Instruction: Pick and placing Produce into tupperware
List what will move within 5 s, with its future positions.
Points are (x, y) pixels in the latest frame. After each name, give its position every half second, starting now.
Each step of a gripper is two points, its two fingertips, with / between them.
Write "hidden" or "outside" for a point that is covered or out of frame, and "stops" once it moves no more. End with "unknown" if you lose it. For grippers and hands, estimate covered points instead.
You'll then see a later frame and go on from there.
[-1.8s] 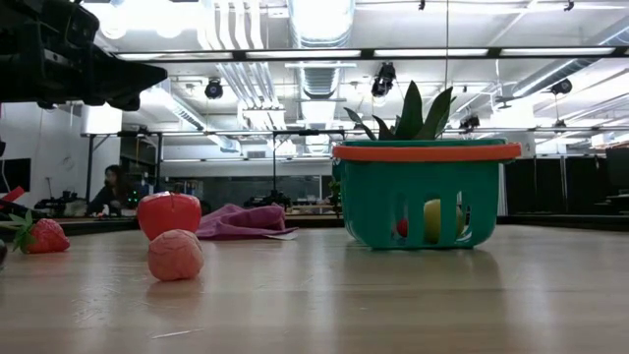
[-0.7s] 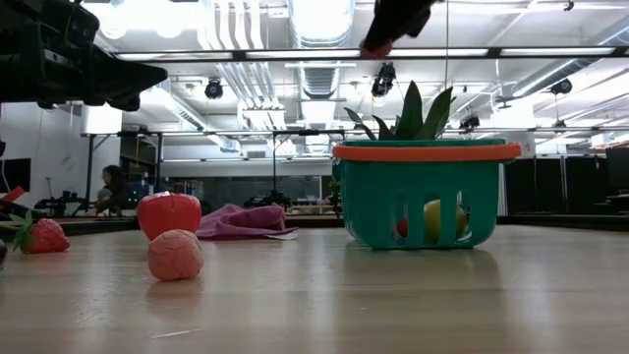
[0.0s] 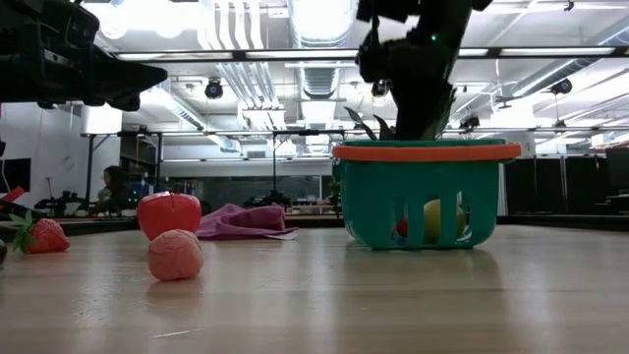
robot's left gripper: (164, 77)/(164, 77) (164, 78)/(164, 78) (164, 78)/(164, 78) (164, 78)/(164, 78) (164, 78)/(164, 78) (164, 78)/(164, 78) (164, 79)/(164, 79) (165, 79)/(165, 79) (167, 89)/(167, 89) stops
robot's right gripper: (399, 153)/(399, 154) (402, 159)/(403, 160) (404, 160)/(405, 160) (401, 157)/(404, 158) (396, 150)/(401, 154) (380, 91)/(383, 109) outside outside (463, 17)/(451, 30) (503, 35)/(490, 46) (505, 66)/(495, 73)

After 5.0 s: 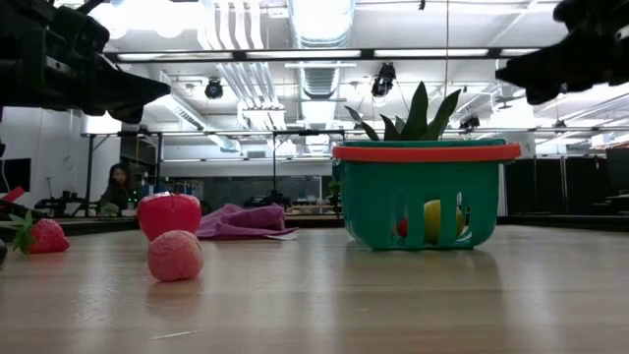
robot's left gripper: (167, 92)/(167, 92) (167, 92)/(167, 92) (168, 91)/(168, 91) (176, 70)/(162, 56) (171, 27)/outside (192, 79)/(159, 48) (200, 129)/(176, 103) (183, 163)/(175, 139) (182, 189)/(186, 172) (182, 211)/(185, 203) (176, 236)/(179, 238)
robot's right gripper: (505, 66)/(495, 73) (499, 88)/(499, 88) (498, 94)/(498, 94) stops

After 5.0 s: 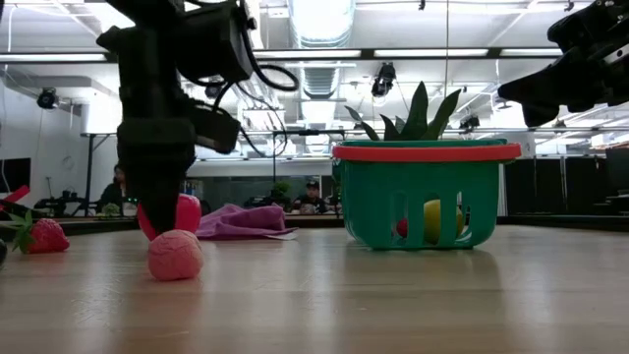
red apple: (169, 218) (169, 218) (169, 218) (168, 219) (167, 219) (177, 196) (195, 157) (235, 108) (300, 63) (345, 95) (388, 127)
robot's left gripper: (176, 236)/(179, 238) (188, 242)/(193, 244) (188, 241)/(190, 245) (188, 242)/(187, 245) (189, 243)/(180, 246) (192, 242)/(175, 246) (208, 214)/(191, 214) (268, 118)/(259, 110) (328, 67)/(325, 60) (377, 85)/(375, 82) (404, 138)/(402, 139)

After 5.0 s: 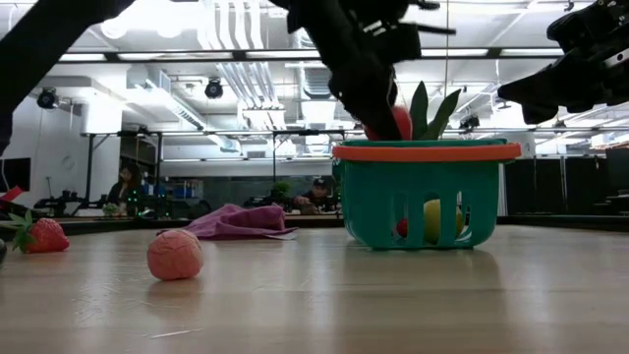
red apple: (388, 127) (390, 153) (390, 154) (391, 157) (391, 158) (391, 158) (391, 159) (391, 159) hidden (394, 213) (394, 214)
robot's left gripper: (404, 138)/(402, 139) (404, 164)/(401, 167) (404, 165)/(401, 169) (405, 164)/(402, 168) (407, 163)/(405, 167) (406, 163)/(405, 167) (405, 164)/(404, 167) (403, 165)/(403, 168) (399, 168)/(401, 169) (398, 168)/(400, 170) (397, 118)/(397, 112)

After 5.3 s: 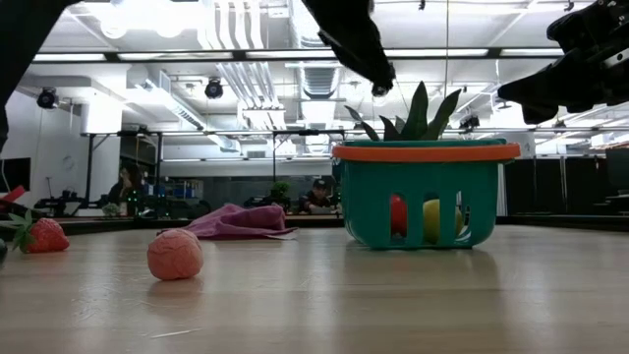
robot's left gripper: (390, 80)/(387, 65) (313, 79)/(299, 48) (265, 91)/(249, 50) (237, 121)/(234, 86) (224, 122)/(229, 87) (218, 168)/(231, 147) (197, 189)/(212, 161) (190, 246)/(210, 240) (182, 270)/(200, 277) (182, 274)/(190, 284) (183, 281)/(182, 286)

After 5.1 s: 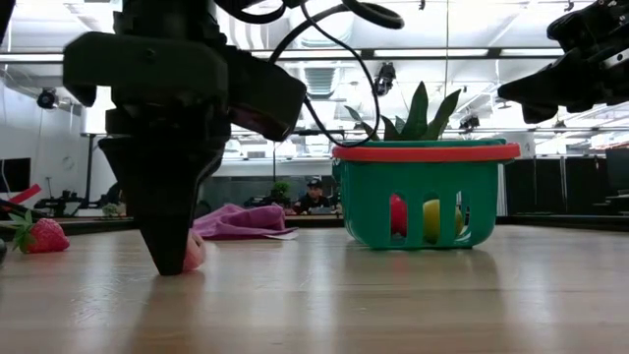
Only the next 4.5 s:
wrinkled pink peach: (181, 250) (195, 222) (271, 110) (342, 10) hidden hidden (406, 29) (399, 61) (401, 106) (407, 130)
robot's left gripper: (185, 282)/(183, 285) (190, 265)/(189, 266) (295, 136)/(295, 134) outside outside outside outside (403, 64)/(403, 63) (412, 100)/(412, 100) (419, 123)/(420, 123)

